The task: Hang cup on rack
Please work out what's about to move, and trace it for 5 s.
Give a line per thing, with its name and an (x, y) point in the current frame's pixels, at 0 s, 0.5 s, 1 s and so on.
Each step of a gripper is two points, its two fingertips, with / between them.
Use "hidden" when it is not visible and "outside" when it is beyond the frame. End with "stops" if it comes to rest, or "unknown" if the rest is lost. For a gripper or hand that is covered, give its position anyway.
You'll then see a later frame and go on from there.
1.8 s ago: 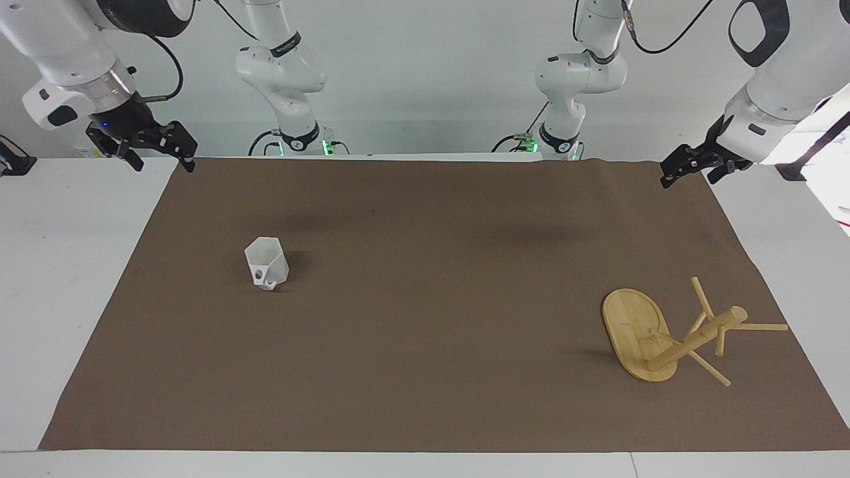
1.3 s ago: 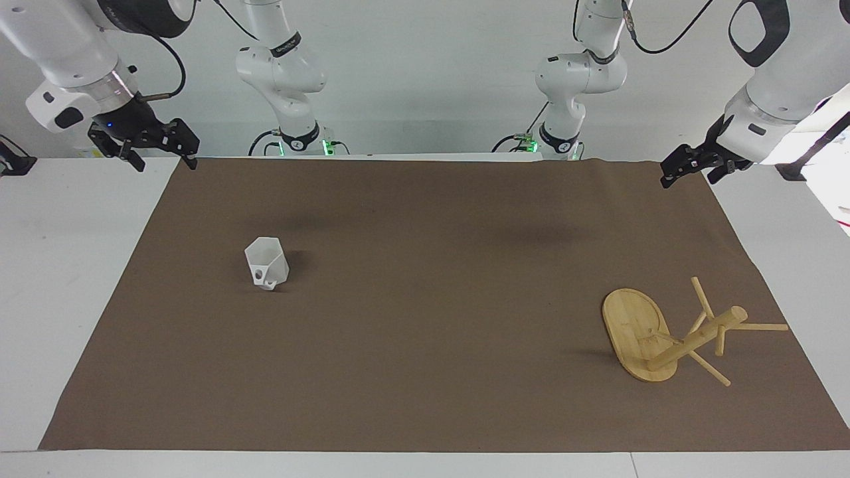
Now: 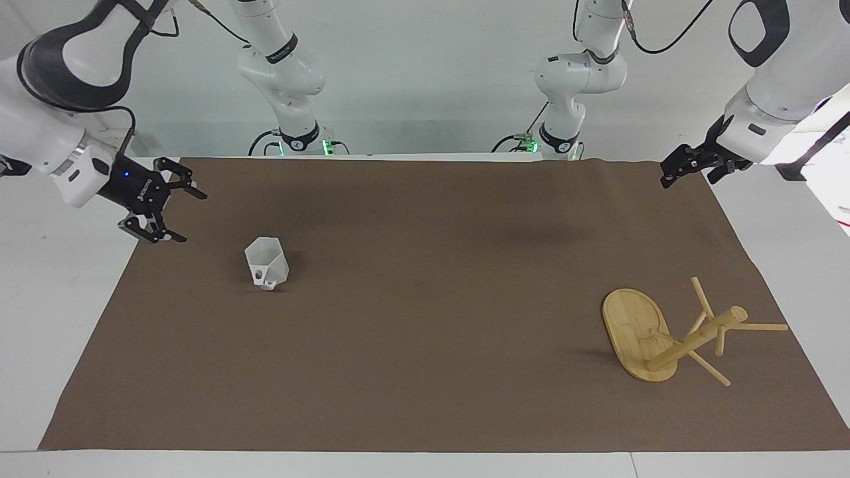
white faceted cup: (267, 263) (267, 263) (267, 263) (267, 263) (267, 263) (267, 263) (267, 263) (268, 262) (289, 262) (354, 258) (439, 250)
robot's left gripper: (668, 183)/(712, 178) (668, 183)/(712, 178) (668, 183)/(712, 178) (668, 183)/(712, 178) (668, 183)/(712, 178) (668, 183)/(712, 178) (668, 183)/(712, 178) (667, 183)/(711, 179) (670, 187)/(714, 183) (602, 196)/(645, 189) (504, 192)/(544, 183)
robot's right gripper: (186, 240)/(204, 201) (209, 268)/(221, 232) (220, 274)/(229, 242) (239, 274)/(247, 244) (250, 278)/(257, 248) (258, 280)/(263, 250) (266, 279)/(270, 249) (277, 279)/(280, 251) (296, 277)/(297, 253) (381, 278)/(380, 251) (447, 269)/(444, 242)

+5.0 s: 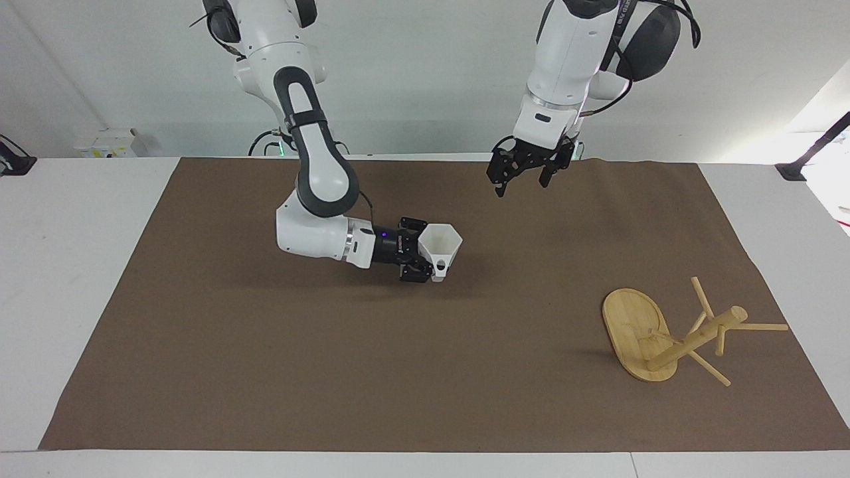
white faceted cup: (440, 250) (462, 238) (462, 240) (463, 241) (491, 253) (525, 295) (552, 290) (583, 299) (611, 322) (624, 330) (638, 331)
robot's left gripper: (503, 192)/(544, 183) (473, 217)/(510, 206) (470, 236)/(489, 229) (479, 236)/(481, 235) (508, 243)/(509, 242) (545, 286)/(546, 285) (562, 280)/(562, 280) (595, 283)/(595, 283) (620, 312)/(620, 311) (632, 315)/(633, 315) (648, 315)/(648, 315)
robot's right gripper: (447, 269)/(444, 242) (471, 257)/(469, 230) (470, 258)/(468, 231) (469, 260)/(468, 233) (451, 259)/(453, 224) (313, 286)/(325, 248) (221, 287)/(249, 250) (149, 237)/(196, 215) (126, 159)/(177, 157) (134, 148)/(184, 150) (138, 152)/(187, 154)

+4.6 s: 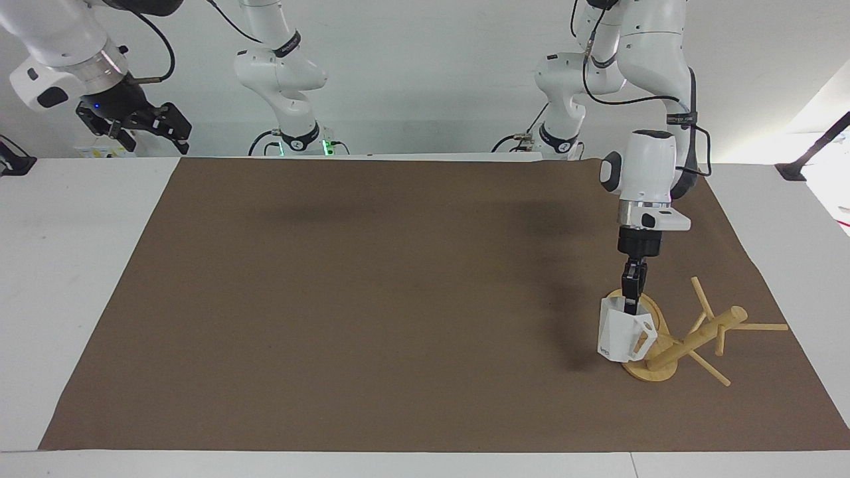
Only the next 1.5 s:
white faceted cup: (626, 331) (641, 332) (651, 341) (652, 344)
robot's left gripper: (633, 315)/(634, 315) (649, 315)/(650, 315) (660, 322)/(662, 309) (665, 284)/(672, 260)

